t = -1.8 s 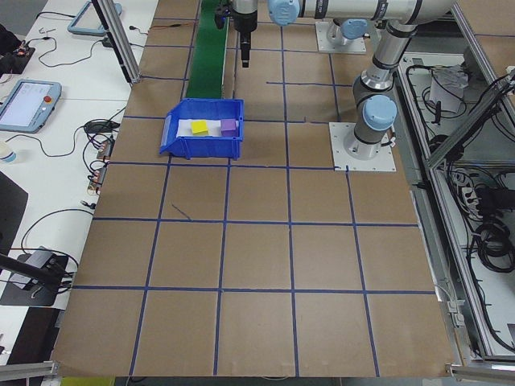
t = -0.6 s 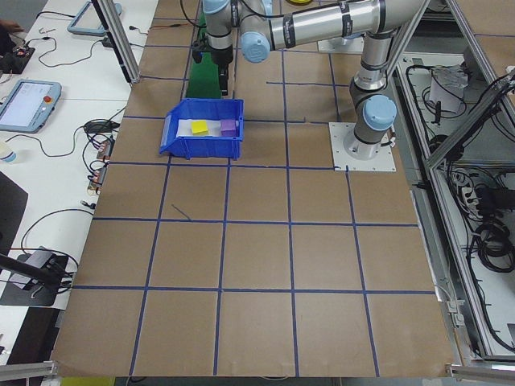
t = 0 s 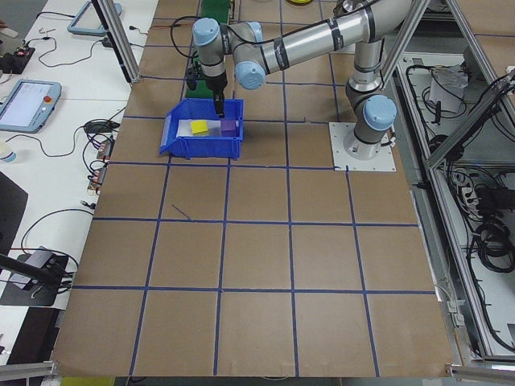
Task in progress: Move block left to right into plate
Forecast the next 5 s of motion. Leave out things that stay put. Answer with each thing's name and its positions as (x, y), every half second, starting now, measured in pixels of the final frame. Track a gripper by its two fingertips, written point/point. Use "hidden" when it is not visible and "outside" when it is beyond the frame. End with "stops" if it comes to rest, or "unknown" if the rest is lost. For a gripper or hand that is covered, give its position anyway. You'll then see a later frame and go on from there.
purple block: (229, 127) (229, 127) (229, 127) (231, 112) (226, 99) (217, 89) (208, 79) (206, 78) (204, 77) (203, 77) hidden
robot's left gripper: (222, 118)/(222, 101) (224, 132)/(224, 116) (228, 135)/(228, 129) (224, 122)/(225, 117) (239, 73)/(239, 68) (226, 66)/(226, 61) (203, 80)/(203, 74) (200, 89)/(200, 74) (196, 81)/(197, 65) (200, 73)/(200, 58) (199, 106)/(200, 90)

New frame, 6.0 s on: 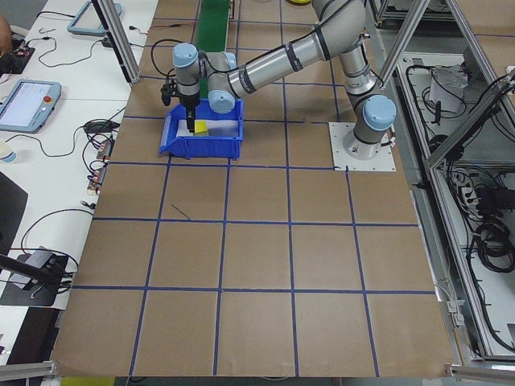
purple block: hidden hidden (206, 55) hidden hidden hidden hidden hidden hidden (210, 25) (210, 21)
yellow block: (200, 128) (200, 128) (199, 120) (198, 97) (197, 74) (197, 77) (197, 83) (198, 79) (199, 75) (200, 70) (200, 66)
robot's left gripper: (192, 130)/(193, 115) (199, 134)/(198, 123) (202, 132)/(202, 128) (201, 94)/(201, 90) (202, 75)/(201, 71) (200, 84)/(200, 77) (200, 90)/(201, 75) (210, 70)/(210, 55) (238, 55)/(237, 39) (241, 63)/(238, 48) (242, 64)/(238, 49)
robot's right gripper: outside outside (210, 1)/outside (211, 7)/(210, 1) (209, 7)/(209, 2) (207, 8)/(209, 5) (208, 10)/(210, 7) (208, 10)/(210, 7) (208, 9)/(209, 7) (208, 12)/(210, 9) (210, 15)/(212, 12)

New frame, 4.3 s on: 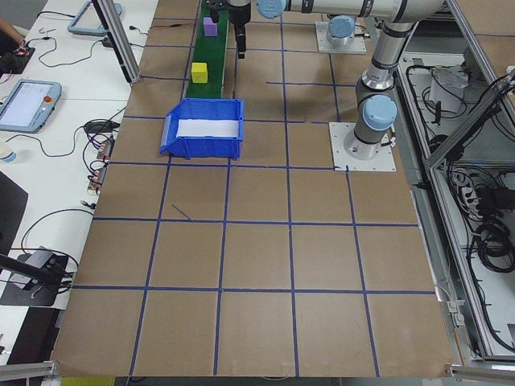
purple block: (210, 27) (210, 22) (211, 18) (211, 14) (211, 12) hidden hidden hidden hidden hidden hidden
yellow block: (200, 72) (200, 68) (201, 63) (202, 58) (202, 53) (203, 49) (204, 45) (204, 41) (205, 37) (206, 32) (207, 28)
robot's left gripper: (241, 59)/(239, 43) (241, 64)/(238, 48) (242, 65)/(239, 49) (241, 68)/(241, 52) stops
robot's right gripper: (208, 11)/(210, 8) (209, 13)/(210, 10) (212, 18)/(213, 16) (213, 18)/(213, 15) (212, 7)/(212, 6) outside outside outside outside outside outside

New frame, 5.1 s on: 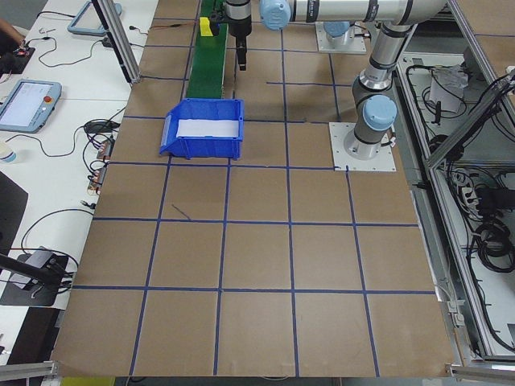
robot's right gripper: outside (205, 11)/(202, 5) (204, 22)/(204, 21) (209, 10)/(210, 9) outside outside outside outside outside outside outside

